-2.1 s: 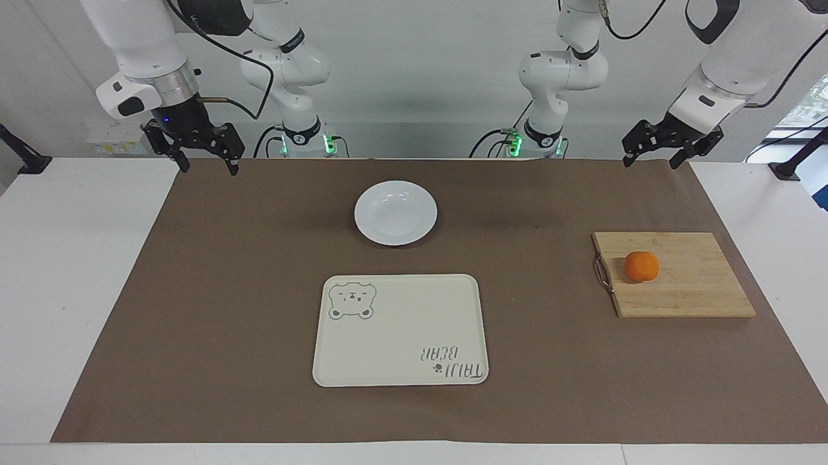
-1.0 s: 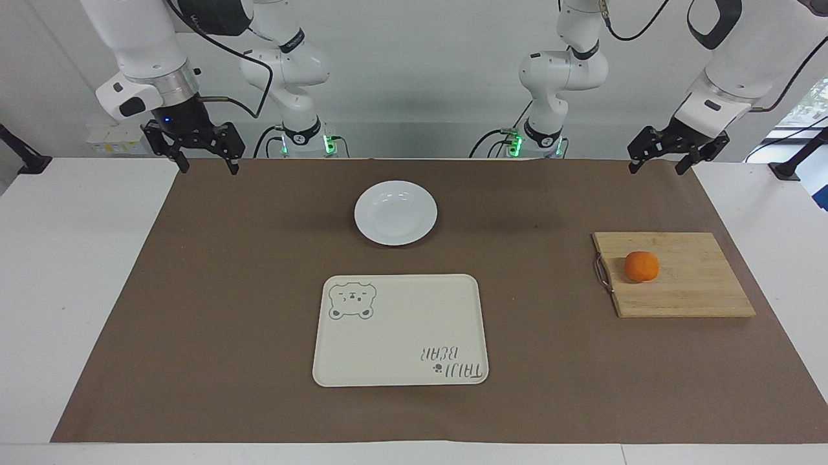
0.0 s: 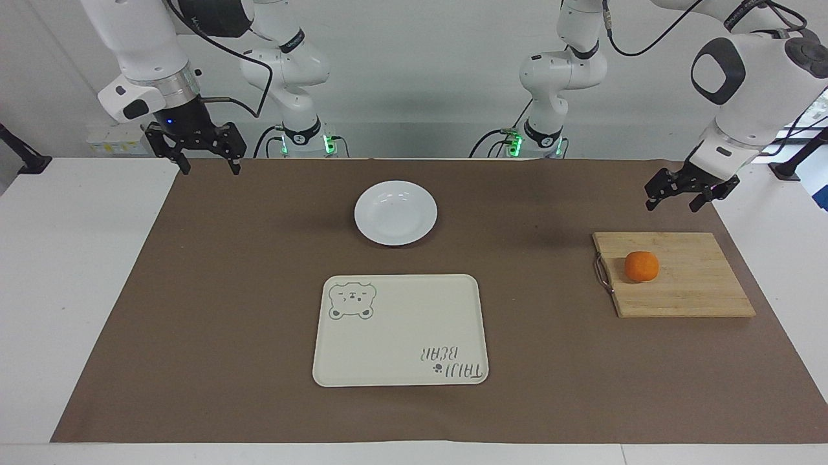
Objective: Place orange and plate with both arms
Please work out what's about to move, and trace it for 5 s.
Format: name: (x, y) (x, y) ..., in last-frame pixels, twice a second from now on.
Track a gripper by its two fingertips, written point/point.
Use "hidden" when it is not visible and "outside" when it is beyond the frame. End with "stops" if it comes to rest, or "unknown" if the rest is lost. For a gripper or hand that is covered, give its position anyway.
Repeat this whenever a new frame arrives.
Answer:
orange: (642, 266) (642, 266) (642, 266) (642, 266) (643, 267) (644, 267) (652, 264) (662, 256) (671, 243) (607, 222) (528, 219)
robot's left gripper: (653, 207)/(694, 208) (652, 234)/(690, 234) (649, 257)/(684, 256) (634, 260)/(666, 259) (629, 265)/(661, 263) (631, 267)/(655, 266) (637, 264)/(663, 263) (653, 244)/(681, 244) (630, 218)/(661, 217) (555, 213)/(587, 212) (487, 221)/(517, 218)

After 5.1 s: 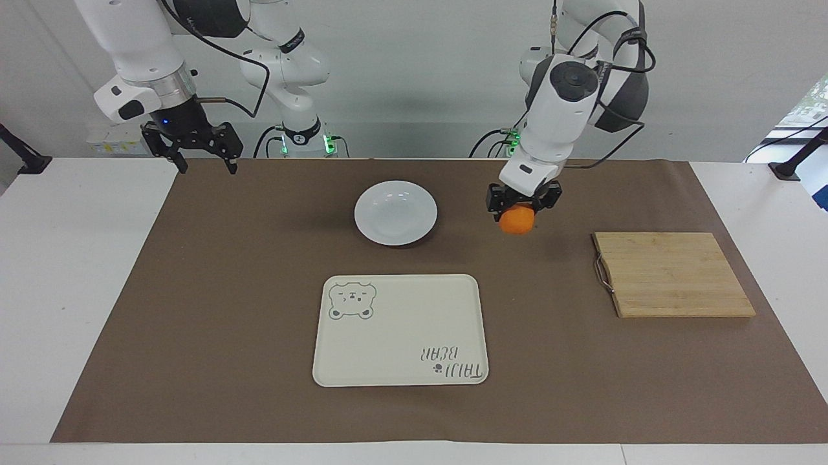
orange: (516, 220) (467, 231) (416, 215) (400, 218) (394, 221) stops
robot's left gripper: (476, 223)/(505, 221) (425, 232)/(452, 229) (399, 217)/(424, 215) (383, 219)/(411, 217) (404, 225)/(436, 220) (461, 236)/(495, 233) (533, 236)/(571, 237) (594, 227)/(633, 230) (635, 210)/(676, 211) (636, 176)/(680, 179) (640, 158)/(684, 159)
robot's right gripper: (186, 169)/(232, 170) (186, 169)/(232, 170) (186, 169)/(232, 170) (186, 169)/(232, 170) (186, 169)/(232, 170) (186, 169)/(232, 170) (186, 169)/(232, 170) (201, 170)/(248, 170) (260, 191)/(294, 178) (301, 214)/(326, 196) (332, 229)/(352, 211)

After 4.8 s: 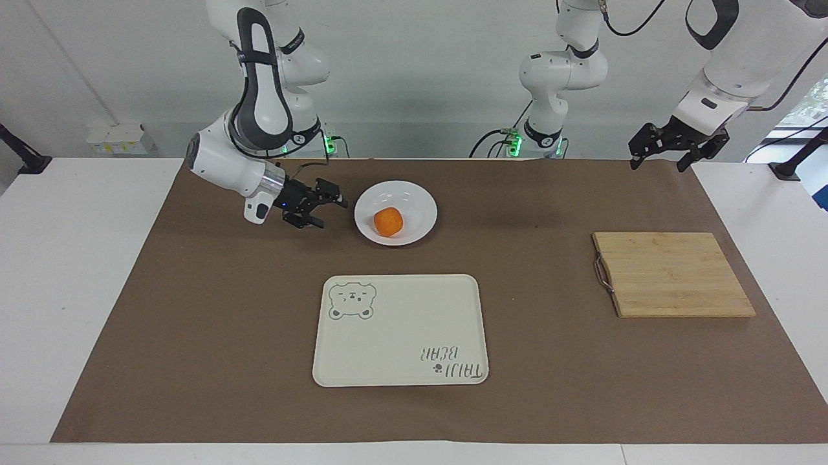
orange: (388, 221) (388, 221) (388, 221) (391, 220) (397, 219) (414, 217) (410, 213) (412, 244) (414, 296) (418, 324) (422, 323)
white plate: (396, 213) (396, 213) (396, 213) (396, 213) (397, 213) (398, 214) (400, 218) (401, 250) (397, 292) (401, 314) (402, 315)
robot's right gripper: (323, 224)/(345, 205) (343, 230)/(361, 212) (357, 224)/(374, 207) (365, 219)/(371, 214) (366, 218)/(367, 217) (369, 220)/(370, 219) (367, 232)/(368, 231) (368, 256)/(368, 255) (356, 291)/(357, 290) (362, 314)/(362, 313) (364, 316)/(365, 315)

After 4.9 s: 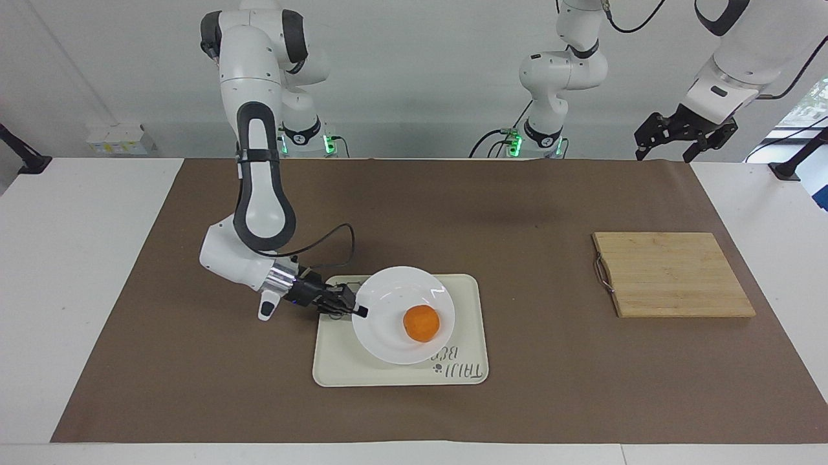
robot's right gripper: (364, 315)/(365, 315) (364, 318)/(365, 318) (363, 321)/(372, 316) (335, 321)/(360, 308) (291, 322)/(326, 308) (242, 302)/(285, 292) (197, 257)/(241, 255) (188, 215)/(233, 212) (189, 181)/(233, 178) (169, 179)/(213, 176) (160, 171)/(208, 167)

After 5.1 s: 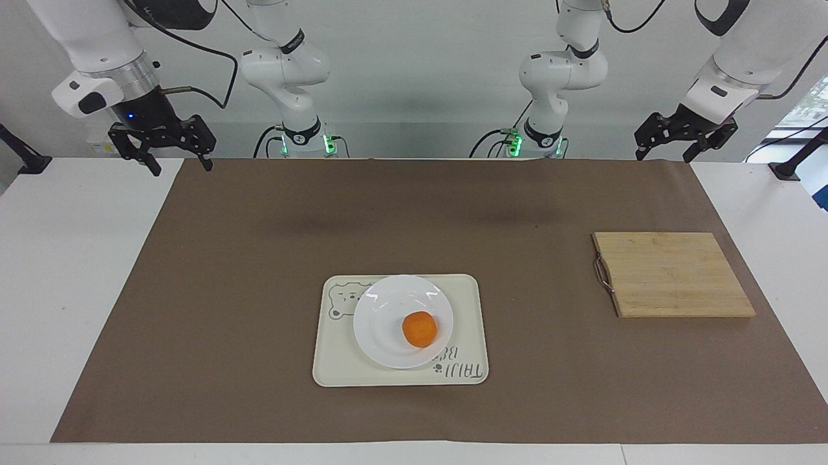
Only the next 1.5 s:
robot's right gripper: (160, 172)/(208, 168) (172, 176)/(222, 171) stops

